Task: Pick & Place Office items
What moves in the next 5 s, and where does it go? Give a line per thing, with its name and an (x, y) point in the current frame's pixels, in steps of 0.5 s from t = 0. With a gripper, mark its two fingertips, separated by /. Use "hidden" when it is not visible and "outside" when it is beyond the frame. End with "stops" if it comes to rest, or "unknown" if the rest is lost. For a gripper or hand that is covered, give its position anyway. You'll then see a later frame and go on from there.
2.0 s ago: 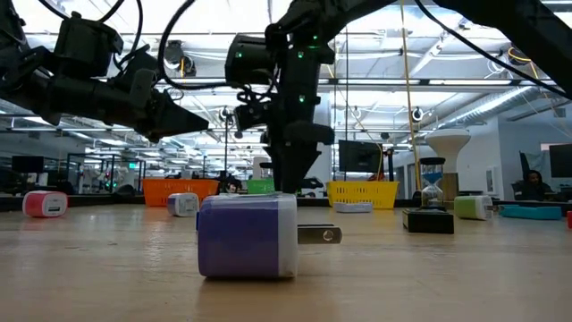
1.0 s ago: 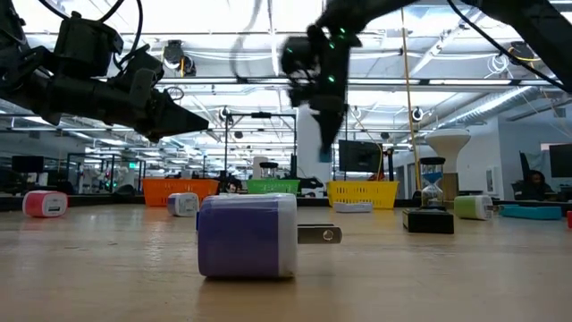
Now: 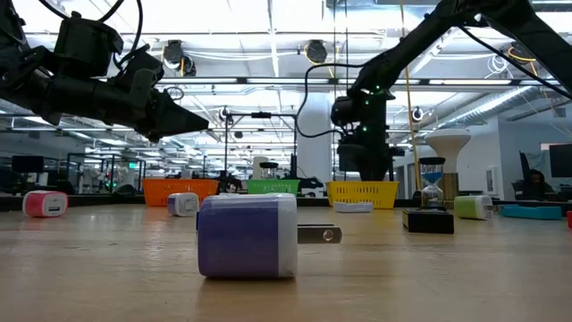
robot's right gripper: (368, 184)/(375, 183) (365, 183)/(375, 183) (367, 187)/(377, 187) (371, 194)/(382, 193) (367, 195)/(381, 194) (365, 180)/(379, 179) (361, 178)/(362, 178) (367, 185)/(367, 185) (370, 189)/(370, 189) (356, 150)/(356, 150) (356, 111)/(357, 111)

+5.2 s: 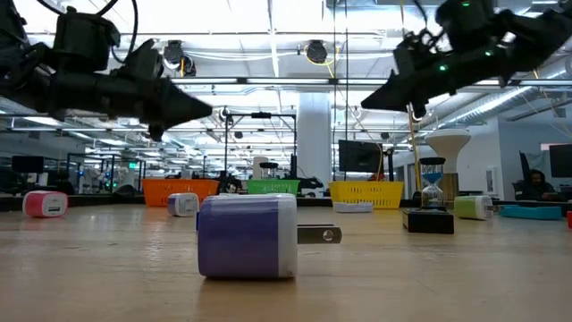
dark blue eraser: (229, 221) (229, 221) (229, 221) (229, 221) (229, 216) (230, 203) (217, 195) (182, 195) (147, 194) (135, 206) (139, 206)
robot's left gripper: (215, 109)/(215, 106) (252, 87)/(252, 84) (246, 97)/(246, 94) (243, 154)/(241, 142) (261, 190)/(257, 180) (240, 226)/(236, 232) (226, 141)/(229, 135) (143, 153)/(157, 152) (131, 197)/(149, 193) (124, 203)/(147, 201) (138, 192)/(161, 189)

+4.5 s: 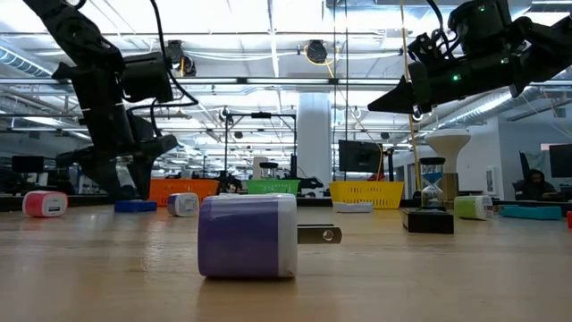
dark blue eraser: (135, 206) (139, 206) (141, 206) (154, 190) (181, 171) (194, 176) hidden hidden hidden hidden hidden
robot's left gripper: (124, 203)/(147, 201) (138, 192)/(161, 189) (135, 208)/(159, 206) (137, 202)/(152, 202) (185, 156)/(197, 154) (191, 189)/(204, 187) (187, 199)/(203, 197) (191, 195)/(206, 194) (190, 193)/(207, 191) (189, 194)/(195, 194) (192, 195)/(192, 195)

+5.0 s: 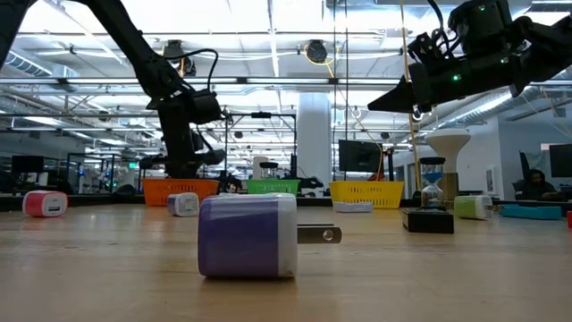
purple and white USB charger: (183, 205) (183, 205) (183, 205) (183, 205) (183, 205) (183, 205) (183, 205) (185, 204) (272, 157) (319, 165) (325, 172)
robot's left gripper: (192, 195)/(192, 195) (182, 201)/(183, 201) (179, 190)/(180, 190) (212, 144)/(213, 144) (232, 136)/(232, 136) (189, 161)/(180, 158) (193, 195)/(172, 201) (189, 209)/(174, 215) (275, 167)/(274, 161) (328, 175)/(329, 168) (325, 186)/(327, 180)
robot's right gripper: (367, 102)/(367, 102) (367, 102)/(367, 102) (367, 102)/(367, 102) (367, 101)/(367, 101) (367, 101)/(367, 101) (367, 101)/(367, 101) (367, 101)/(367, 101) (367, 101)/(367, 101) (367, 101)/(367, 101) (356, 116)/(356, 117) (348, 146)/(349, 150)

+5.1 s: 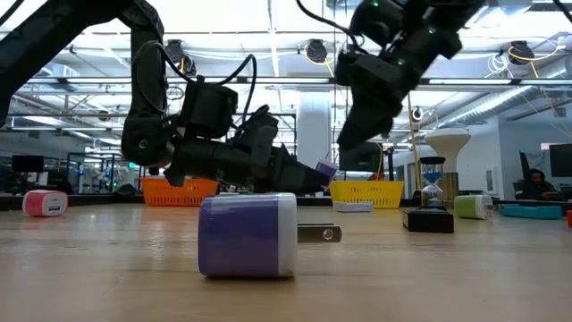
purple and white USB charger: (324, 174) (327, 174) (338, 172) (378, 200) (387, 204) (377, 170) (371, 149) hidden hidden hidden hidden
robot's right gripper: (338, 143)/(341, 148) (322, 164)/(324, 169) (334, 169)/(335, 172) (378, 197)/(378, 196) (389, 203)/(387, 201) (370, 161)/(371, 161) (376, 164)/(381, 163) (364, 187)/(372, 187) (359, 190)/(368, 190) (360, 189)/(370, 189) (367, 177)/(378, 175)

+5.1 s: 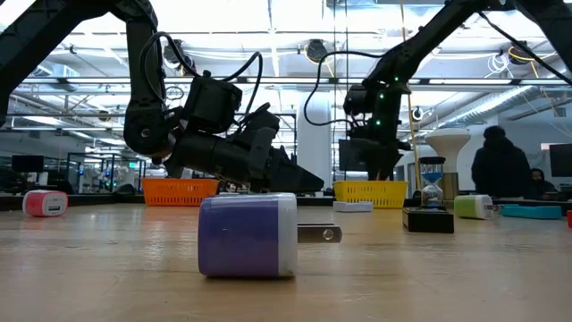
teal USB charger: hidden hidden hidden hidden hidden hidden (361, 144) (321, 153) (306, 189) (308, 197) (311, 204)
robot's left gripper: (321, 187)/(323, 184) (321, 187)/(323, 184) (321, 187)/(323, 184) (321, 187)/(323, 184) (321, 187)/(323, 184) (320, 187)/(322, 184) (291, 161)/(291, 156) (275, 172)/(275, 167) (283, 186)/(284, 183) (295, 192)/(295, 192) (296, 191)/(296, 191)
robot's right gripper: (372, 178)/(381, 176) (376, 184)/(384, 182) (378, 194)/(386, 190) (379, 194)/(385, 191) (381, 200)/(386, 198) (375, 165)/(380, 164) (350, 138)/(356, 139) (312, 158)/(315, 161) (300, 188)/(303, 189) (300, 192)/(303, 193) (305, 203)/(308, 203)

